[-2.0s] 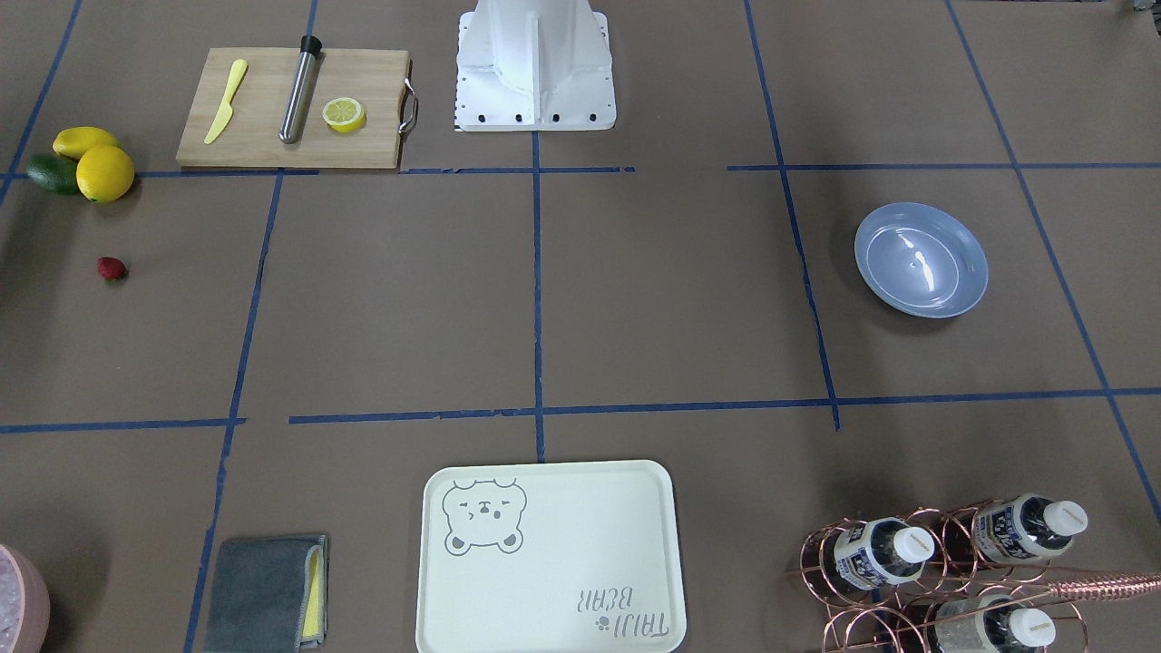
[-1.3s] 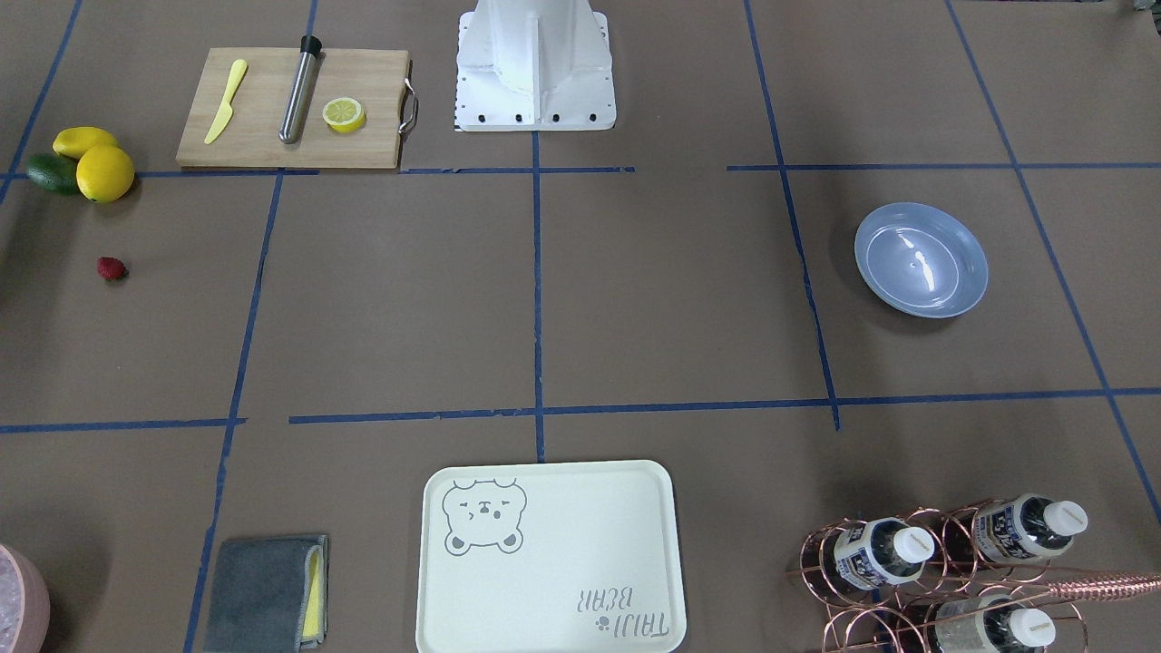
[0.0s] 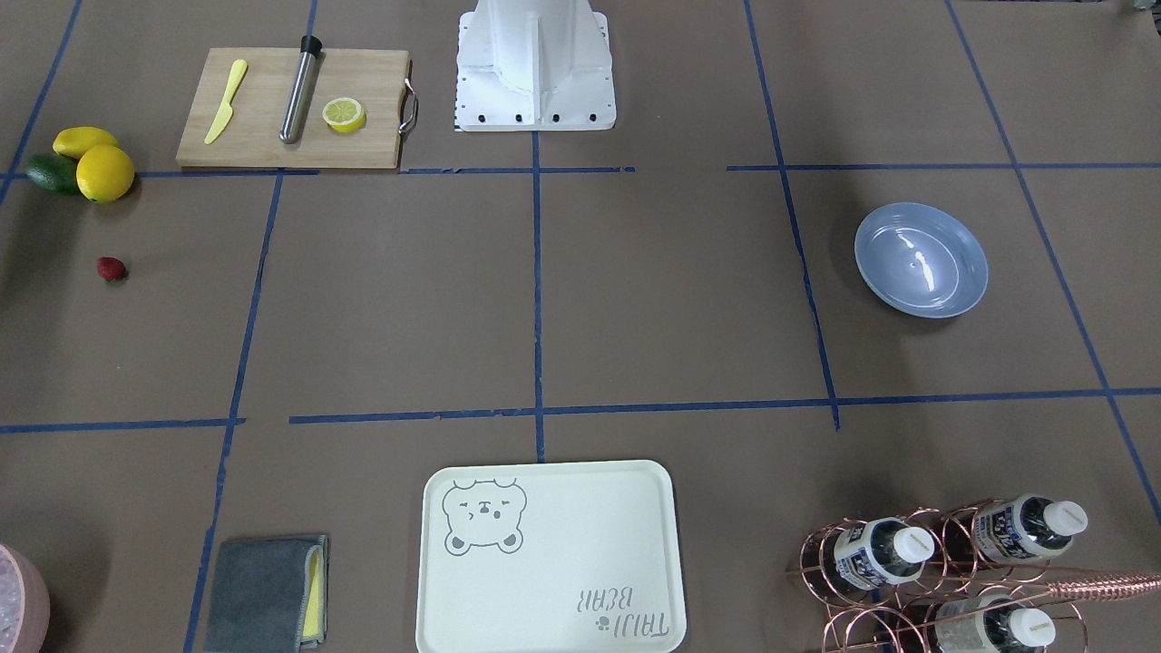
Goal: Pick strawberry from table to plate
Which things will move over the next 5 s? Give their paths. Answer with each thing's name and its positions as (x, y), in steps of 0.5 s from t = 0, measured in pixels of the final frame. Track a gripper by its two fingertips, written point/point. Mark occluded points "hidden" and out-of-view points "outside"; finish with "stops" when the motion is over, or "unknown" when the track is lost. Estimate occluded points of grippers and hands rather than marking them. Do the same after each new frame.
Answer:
blue plate: (921, 259) (921, 259) (921, 259) (921, 259) (921, 259) (921, 259) (884, 252) (829, 246) (690, 259) (560, 270) (536, 273)
robot's left gripper: outside (1146, 294)/(1079, 266) (1081, 282)/(1035, 268) (1053, 288)/(1013, 277) (1006, 283)/(971, 271) (989, 282)/(963, 273) (965, 278)/(963, 278) (899, 267)/(897, 266) (758, 293)/(756, 292) (629, 286)/(627, 285) (602, 286)/(599, 286)

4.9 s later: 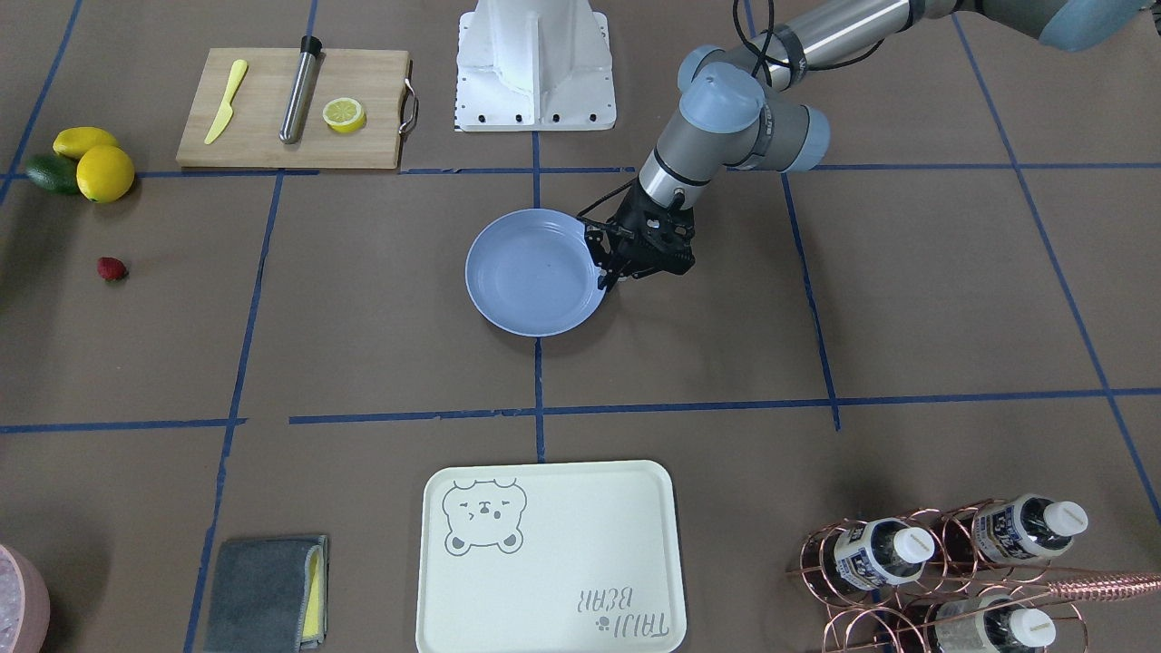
robot's left gripper: (603, 286)/(601, 285) (603, 289)/(599, 288) (641, 296)/(598, 281) (855, 338)/(782, 315) outside/(1091, 296) outside outside stops
robot's right gripper: outside outside outside outside outside outside (38, 284)/outside (115, 263)/(42, 279) (140, 250)/(75, 265) (134, 262)/(71, 274) (134, 267)/(79, 278)

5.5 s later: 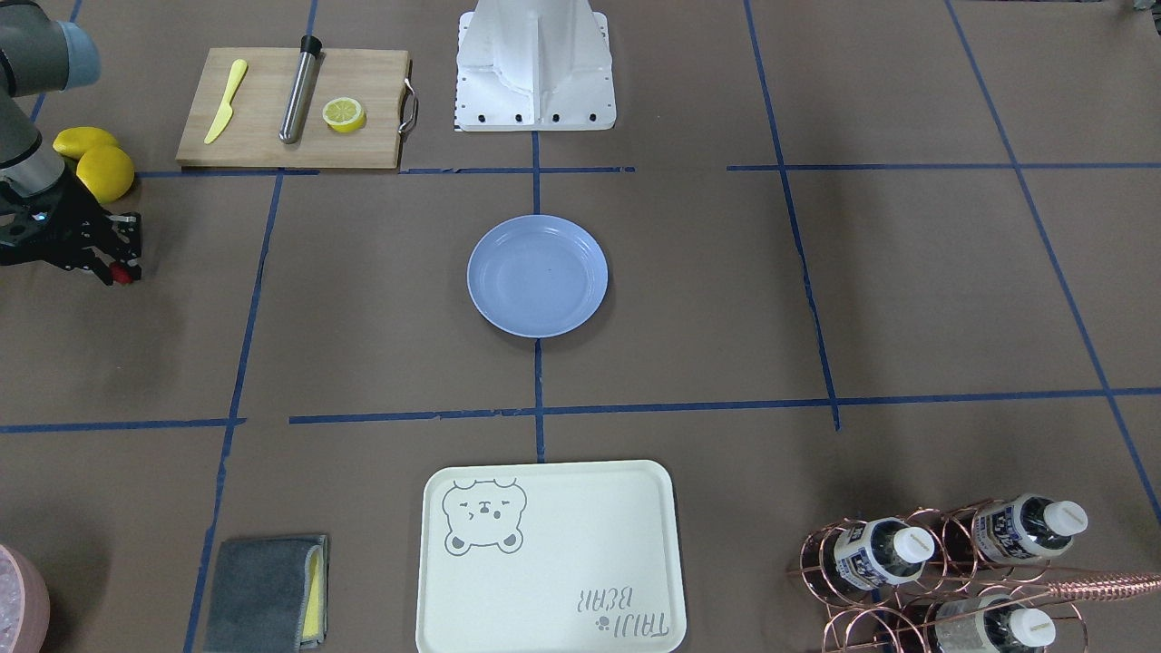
red strawberry: (120, 272) (259, 273) (398, 273) (521, 274) (528, 272) stops
robot's right gripper: (138, 278)/(114, 283) (276, 303)/(253, 307) (450, 277)/(426, 278) (533, 281)/(511, 280) (542, 278)/(521, 276) (544, 278)/(523, 277) (560, 281)/(507, 278) (544, 298)/(476, 298) (506, 290)/(429, 290) (475, 305)/(394, 305) (408, 332)/(318, 335)

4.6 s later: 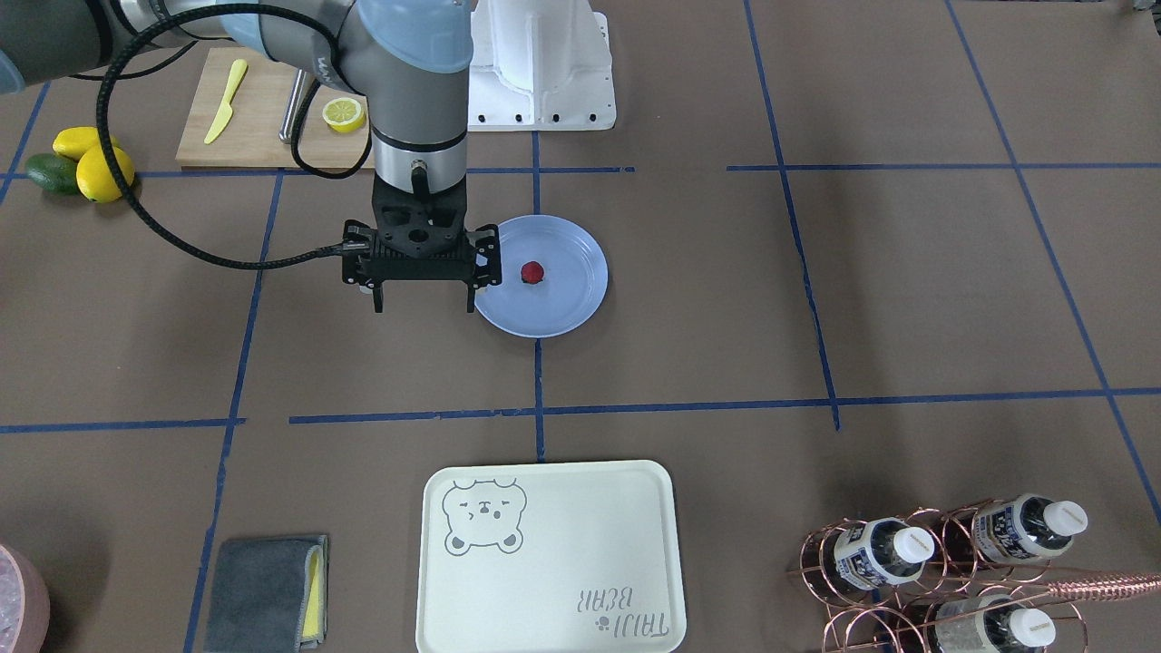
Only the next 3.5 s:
robot's right gripper: (466, 310)/(383, 309) (386, 339)/(293, 344) (178, 373)/(67, 391) outside outside outside stops

